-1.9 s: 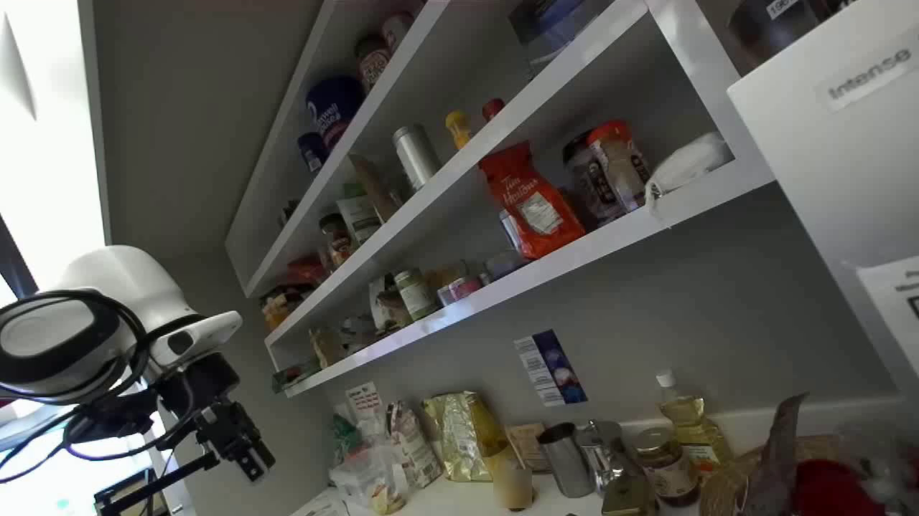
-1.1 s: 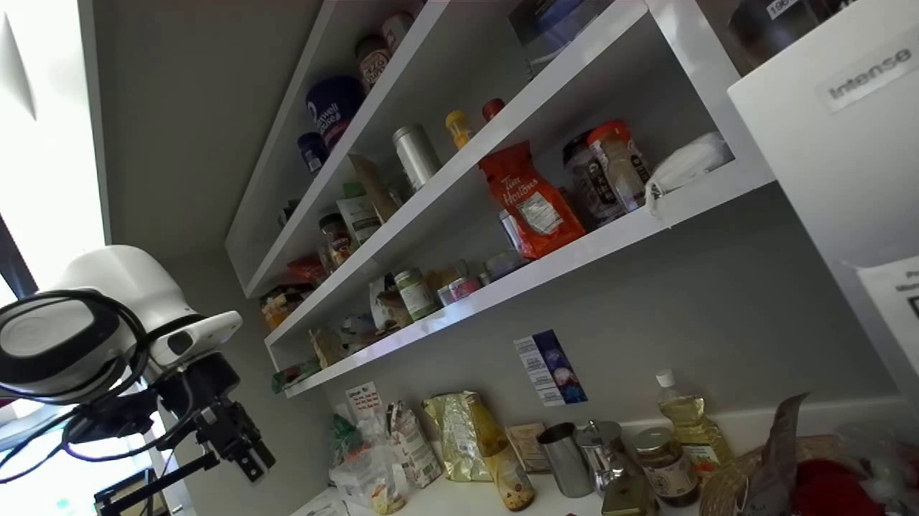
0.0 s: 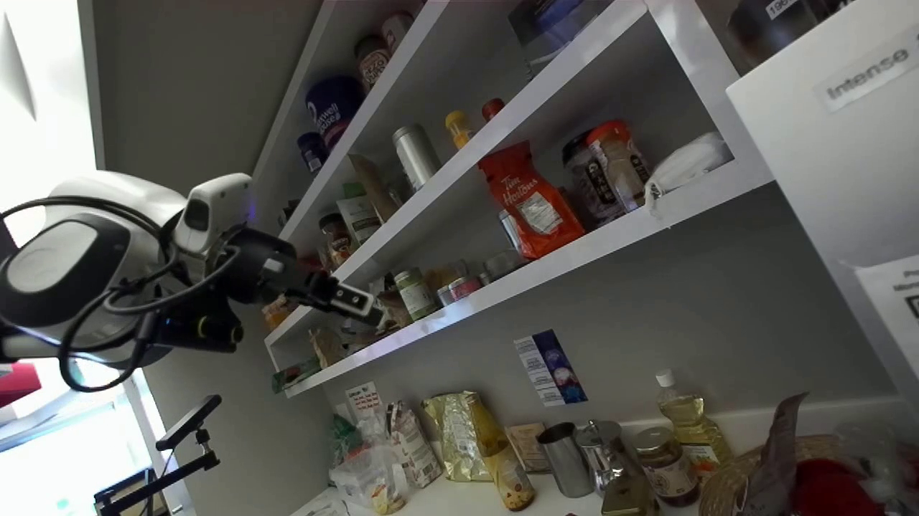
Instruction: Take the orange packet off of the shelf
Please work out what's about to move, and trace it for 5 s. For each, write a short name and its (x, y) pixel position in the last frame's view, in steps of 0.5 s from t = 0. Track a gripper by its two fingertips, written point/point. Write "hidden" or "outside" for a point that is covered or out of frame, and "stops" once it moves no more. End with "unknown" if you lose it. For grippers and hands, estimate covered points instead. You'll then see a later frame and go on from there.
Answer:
orange coffee packet: (530, 201) (530, 201) (530, 201) (530, 201) (530, 201) (530, 201) (531, 201) (534, 200) (523, 215) (498, 243) (474, 272)
gripper: (373, 304)/(382, 318) (461, 235)/(454, 260) (496, 219)/(480, 244) (525, 206)/(507, 233) (528, 210)/(509, 234) (533, 209)/(514, 234) (542, 209)/(522, 235) (547, 217)/(533, 235) (543, 225)/(541, 228) (523, 238)/(522, 239) (479, 283)/(478, 283)

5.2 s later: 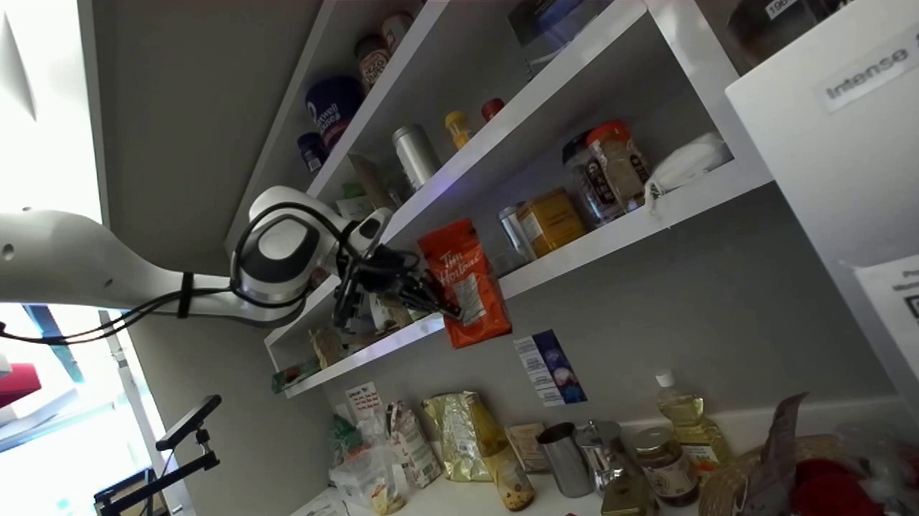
orange coffee packet: (464, 284) (432, 358) (394, 410) (368, 444) (367, 462) (366, 479) (366, 486) (369, 489) (374, 497) (376, 506) (377, 507)
gripper: (463, 317)/(462, 318) (427, 392)/(427, 392) (386, 439)/(385, 439) (357, 473)/(356, 474) (344, 507)/(343, 508) (360, 515)/outside (358, 511)/(358, 512) (368, 509)/(367, 510) outside outside outside

